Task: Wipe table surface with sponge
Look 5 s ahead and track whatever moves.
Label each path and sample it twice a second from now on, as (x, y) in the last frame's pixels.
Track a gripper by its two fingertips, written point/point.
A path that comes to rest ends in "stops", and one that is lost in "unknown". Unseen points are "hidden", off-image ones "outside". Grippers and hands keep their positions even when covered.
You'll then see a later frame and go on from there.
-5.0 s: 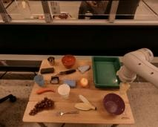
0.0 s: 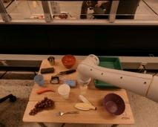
robot's right gripper: (82, 93)/(77, 77) (78, 93)/(73, 77) (76, 94)/(72, 78) (75, 93)/(70, 80) (72, 94)/(68, 81) (73, 94)/(69, 82) (74, 93)/(70, 79) (74, 92)/(70, 78) (73, 90)/(69, 77) (74, 89)/(71, 76) (74, 89)/(71, 76)

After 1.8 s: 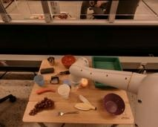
robot's right gripper: (73, 92)/(69, 81) (73, 94)/(69, 81) (74, 94)/(69, 80) (74, 93)/(69, 79) (74, 91)/(69, 77) (73, 89)/(69, 76) (74, 89)/(71, 76) (73, 88)/(72, 78) (72, 86)/(71, 82) (72, 87)/(71, 82) (72, 86)/(71, 84)

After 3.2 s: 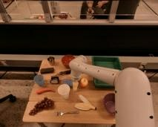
blue sponge: (69, 83) (69, 84) (68, 84) (68, 84) (67, 84) (66, 85) (66, 85) (65, 85) (65, 85) (64, 86) (63, 86)
robot's right gripper: (74, 89)/(71, 76) (73, 88)/(71, 79) (73, 86)/(72, 83) (71, 87)/(70, 83) (71, 87)/(70, 84) (70, 88)/(69, 84) (70, 89)/(68, 82) (69, 89)/(68, 83) (69, 90)/(68, 82) (69, 91)/(67, 81) (68, 91)/(66, 81)

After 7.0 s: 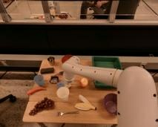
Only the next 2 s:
white cup: (63, 94) (63, 97) stops
robot's right gripper: (67, 93)/(63, 79) (67, 93)/(63, 79) (66, 92)/(63, 78) (67, 90)/(63, 77) (66, 87)/(64, 80)

